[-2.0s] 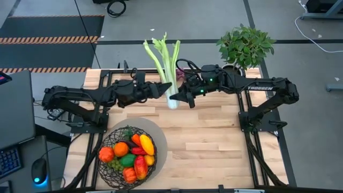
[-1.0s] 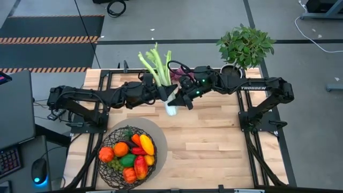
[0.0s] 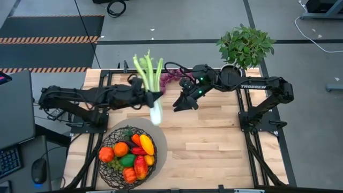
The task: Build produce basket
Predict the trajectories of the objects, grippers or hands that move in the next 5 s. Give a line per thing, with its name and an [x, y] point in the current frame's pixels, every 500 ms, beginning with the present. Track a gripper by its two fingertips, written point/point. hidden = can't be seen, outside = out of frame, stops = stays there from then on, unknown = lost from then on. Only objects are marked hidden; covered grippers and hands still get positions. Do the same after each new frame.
celery bunch: [152, 88] [145, 113] [138, 137] [132, 156] stops
robot's left gripper: [163, 92]/[164, 92] [148, 127]/[150, 128] [128, 147]/[130, 151] [128, 151]/[133, 160] [131, 145]/[137, 154] [155, 113]/[162, 117] [170, 90]/[178, 91] [183, 89]/[189, 90] [186, 92]/[191, 94] [186, 89]/[192, 92] [187, 88]/[194, 91]
robot's right gripper: [174, 111]/[173, 106] [177, 110]/[175, 106] [176, 107]/[175, 103] [176, 108]/[175, 104] [175, 103]/[176, 99] [188, 97]/[193, 93] [198, 81]/[203, 78] [197, 79]/[200, 75] [193, 74]/[197, 71] [193, 75]/[197, 74] [194, 77]/[198, 76]

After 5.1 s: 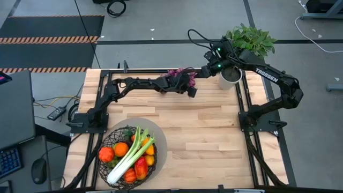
string of purple onions: [177, 79] [177, 79] [177, 79] [178, 79] [179, 79] [182, 80] [185, 81] [168, 93] [153, 116] [132, 112] [133, 131]
robot's left gripper: [187, 88]/[194, 91] [188, 90]/[195, 93] [189, 95]/[195, 98] [190, 94]/[195, 96] [192, 96]/[194, 97] [194, 98]/[195, 98] [193, 94]/[194, 94] [171, 98]/[172, 98] [149, 133]/[150, 134] [127, 129]/[128, 130] [122, 157]/[123, 158]
robot's right gripper: [194, 77]/[198, 76] [194, 78]/[197, 77] [193, 81]/[196, 79] [193, 82]/[196, 80] [193, 82]/[196, 80] [193, 82]/[196, 79] [196, 77]/[199, 75] [201, 72]/[203, 69] [201, 74]/[204, 70] [200, 75]/[204, 72] [199, 76]/[203, 72]

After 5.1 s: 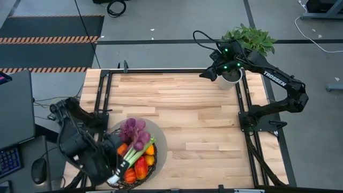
string of purple onions: [133, 136] [130, 148] [128, 158] [127, 159] [127, 159] [128, 159] [127, 158] [126, 157] [123, 157] [115, 154] [115, 154]
robot's left gripper: [121, 161]/[122, 162] [115, 191]/[116, 192] [111, 181]/[113, 184] [110, 166]/[117, 176] [95, 174]/[101, 187] [103, 167]/[109, 183] [101, 155]/[105, 170] [108, 145]/[110, 160] [96, 149]/[94, 165] [99, 150]/[89, 165] [127, 130]/[124, 146]
robot's right gripper: [199, 76]/[203, 72] [199, 76]/[203, 72] [199, 77]/[203, 73] [200, 80]/[204, 77] [199, 83]/[202, 79] [198, 85]/[202, 81] [197, 89]/[200, 85] [195, 94]/[198, 89] [183, 100]/[186, 94] [173, 121]/[175, 114] [179, 115]/[182, 109]

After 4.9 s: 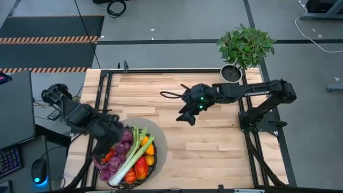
robot's left gripper: [117, 136]/[111, 151] [158, 96]/[162, 108] [148, 89]/[148, 89] [138, 101]/[138, 101] [132, 105]/[132, 105] [132, 107]/[132, 107] [134, 112]/[134, 112] [136, 109]/[136, 111] stops
robot's right gripper: [176, 120]/[178, 114] [196, 100]/[199, 93] [216, 93]/[217, 91] [210, 100]/[210, 100] [209, 100]/[209, 100] [208, 104]/[208, 104] [209, 99]/[209, 99] stops

